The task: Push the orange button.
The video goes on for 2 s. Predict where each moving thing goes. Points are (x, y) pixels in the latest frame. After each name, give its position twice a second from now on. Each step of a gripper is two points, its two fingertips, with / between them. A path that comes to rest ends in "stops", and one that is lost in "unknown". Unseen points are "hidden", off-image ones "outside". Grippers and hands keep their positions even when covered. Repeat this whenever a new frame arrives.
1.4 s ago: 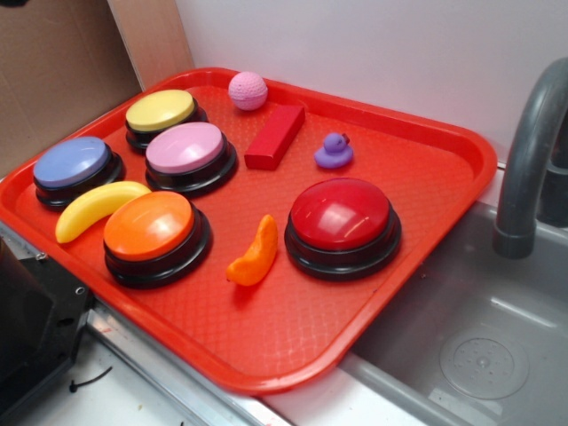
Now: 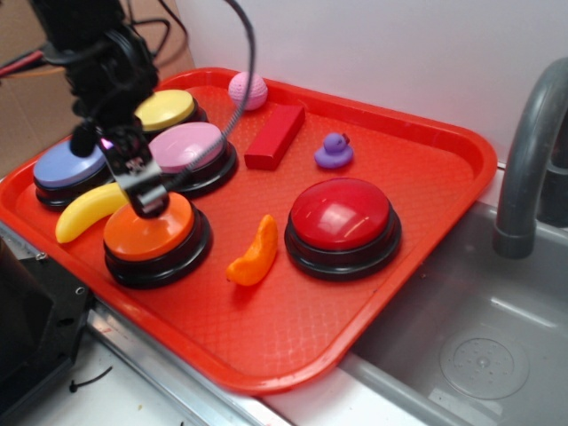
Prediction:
robot's right gripper: (133, 160)/(158, 198) (166, 184)/(190, 224) (170, 188)/(194, 228) (160, 166)/(185, 206) (137, 147)/(165, 186)

